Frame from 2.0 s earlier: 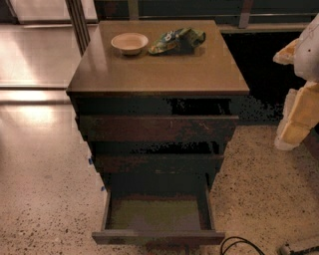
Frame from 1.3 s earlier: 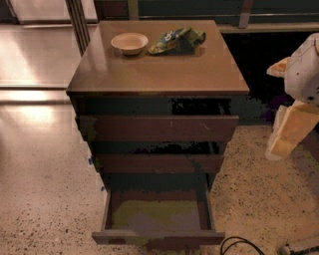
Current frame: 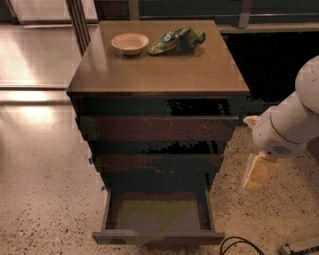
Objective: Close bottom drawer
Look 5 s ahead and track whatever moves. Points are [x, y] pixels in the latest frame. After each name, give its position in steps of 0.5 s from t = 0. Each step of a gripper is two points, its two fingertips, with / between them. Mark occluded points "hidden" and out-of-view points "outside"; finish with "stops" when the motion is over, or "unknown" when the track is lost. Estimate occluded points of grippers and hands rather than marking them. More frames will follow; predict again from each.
robot gripper: [244, 120]/[247, 190] [239, 131]/[241, 198] [234, 142]/[235, 207] [229, 151]/[230, 213] [224, 159]/[224, 219] [221, 167]/[220, 225] [215, 178]/[213, 232] [211, 186]/[209, 237] [209, 190]/[206, 237] [206, 195]/[204, 232] [202, 206]/[202, 222]

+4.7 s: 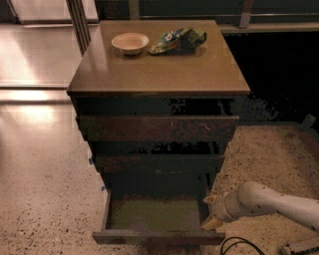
dark gray drawer: [159, 214] [159, 214] [159, 214] [159, 214] [159, 214] [159, 214] [159, 214] [159, 214] [159, 212] [159, 211] [159, 204]
robot gripper: [203, 200]/[202, 227] [201, 209]/[201, 220] [195, 221]/[196, 227] [194, 222]/[194, 228] [193, 232]/[193, 237] [191, 244]/[191, 249] [185, 253]/[185, 253] [184, 250]/[184, 252] [184, 242]/[184, 246] [183, 235]/[183, 240] [182, 228]/[182, 232]

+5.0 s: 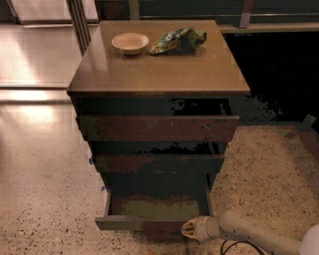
dark gray drawer: [159, 204] [159, 204] [159, 202] [159, 199] [159, 196] [159, 190] [159, 188] [159, 187] [159, 183] [159, 180] [159, 180]
robot gripper: [182, 228]/[182, 232] [182, 226]/[182, 230] [181, 222]/[181, 227] [179, 218]/[179, 222] [178, 213]/[178, 218] [179, 205]/[179, 210] [178, 201]/[178, 206] [177, 199]/[177, 203] [178, 192]/[178, 196] [179, 187]/[179, 191] [177, 187]/[177, 191]

